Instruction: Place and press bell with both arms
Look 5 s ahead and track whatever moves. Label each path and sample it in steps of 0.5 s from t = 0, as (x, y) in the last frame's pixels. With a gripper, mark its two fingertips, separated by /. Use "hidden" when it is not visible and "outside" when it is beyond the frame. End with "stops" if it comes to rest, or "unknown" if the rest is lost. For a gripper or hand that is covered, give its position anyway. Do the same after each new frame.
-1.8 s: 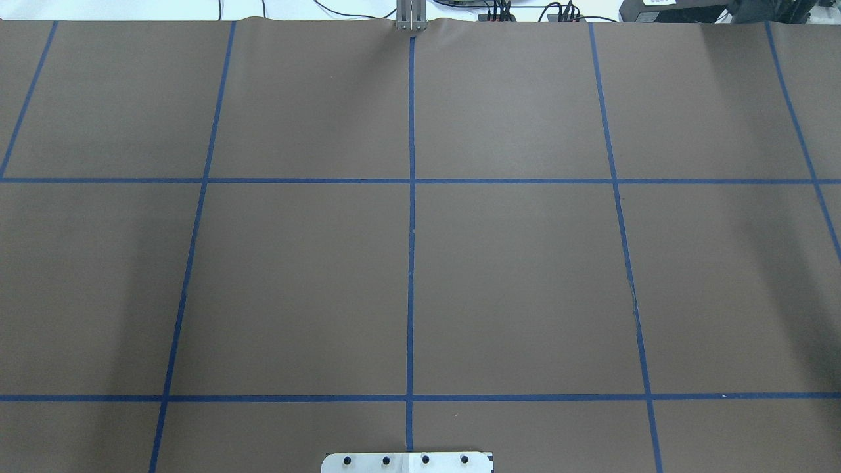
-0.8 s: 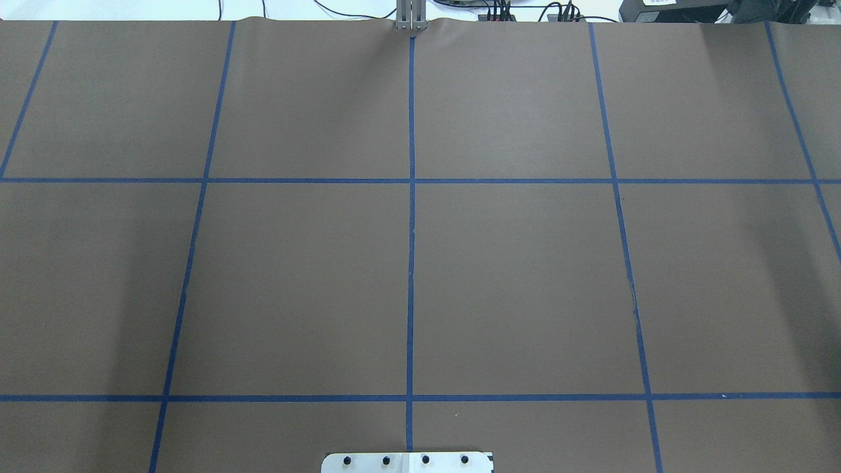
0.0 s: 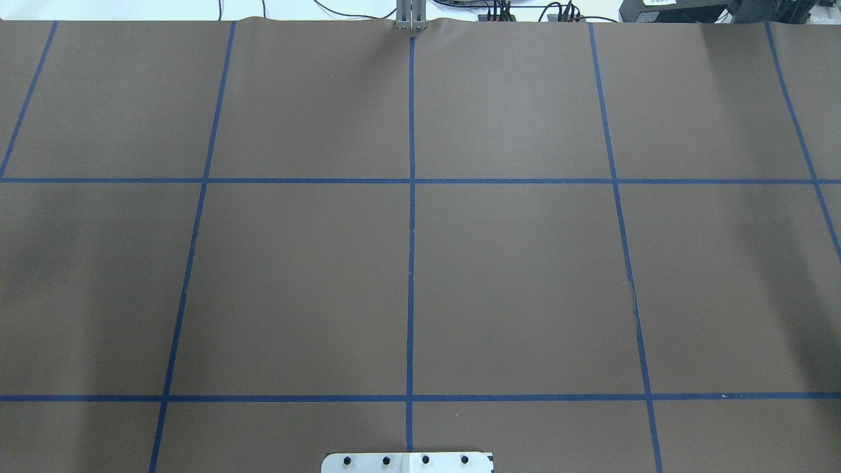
robot's right gripper: outside outside outside (836, 212)/outside stops

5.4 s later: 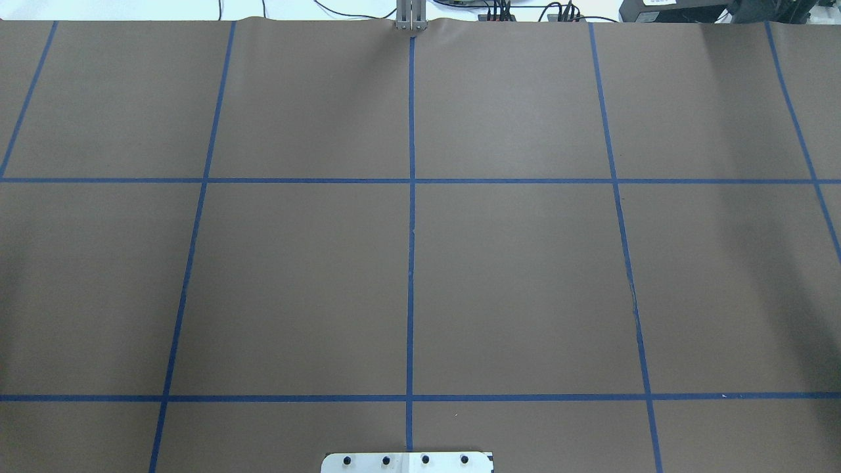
blue call bell: hidden hidden hidden (140, 238) (295, 214) (384, 220) (403, 226) stops
robot's left gripper: outside outside outside/(2, 304) (138, 238)/(173, 238) (296, 218)/(333, 216) (369, 226)/(404, 227) (390, 232)/(423, 232) (393, 232)/(426, 232) (395, 233)/(428, 232) (390, 229)/(435, 228) (390, 199)/(440, 196)
robot's right gripper: (835, 215)/outside (835, 216)/outside (835, 214)/outside (836, 212)/outside (829, 212)/outside (827, 213)/outside (827, 214)/outside (826, 214)/outside (826, 214)/outside (826, 214)/outside (803, 199)/outside

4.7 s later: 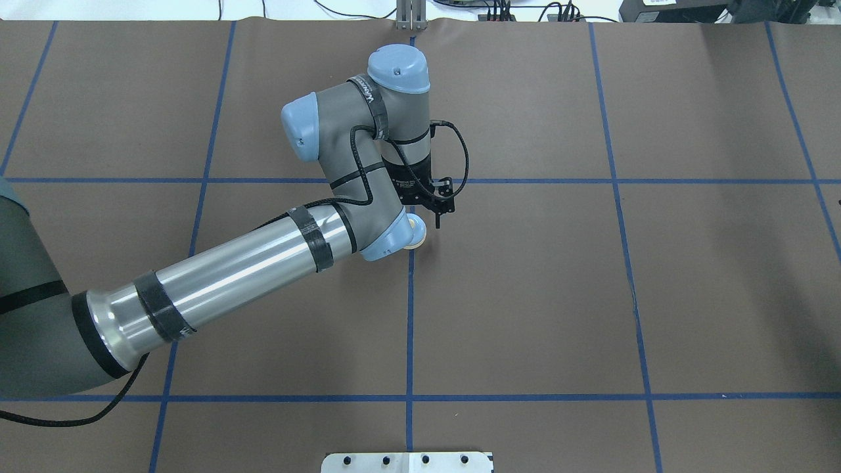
robot's left gripper: (391, 224)/(438, 223) (369, 197)/(421, 194) (217, 205)/(269, 204) (90, 200)/(142, 206) (39, 201)/(91, 210) (29, 202)/(82, 211) stops
robot's right gripper: (824, 212)/outside (776, 190)/(816, 175) (649, 166)/(695, 165) (498, 186)/(543, 199) (434, 229)/(437, 230) (389, 232)/(389, 232) (386, 231)/(386, 231) (390, 234)/(390, 234) (398, 231)/(398, 231) stops

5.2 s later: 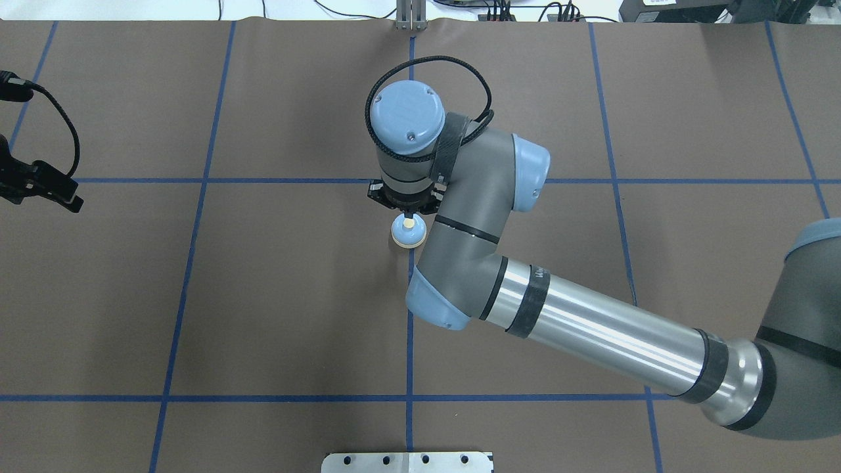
metal reacher tool: hidden hidden hidden hidden hidden hidden hidden hidden (47, 413) (201, 359) (347, 328)
robot's left gripper: (26, 198)/(79, 207) (20, 194)/(73, 204) outside outside outside outside outside outside outside stops
robot's right gripper: (403, 217)/(403, 217) (489, 199)/(489, 199) (648, 185)/(673, 186) (828, 194)/outside outside outside outside outside stops

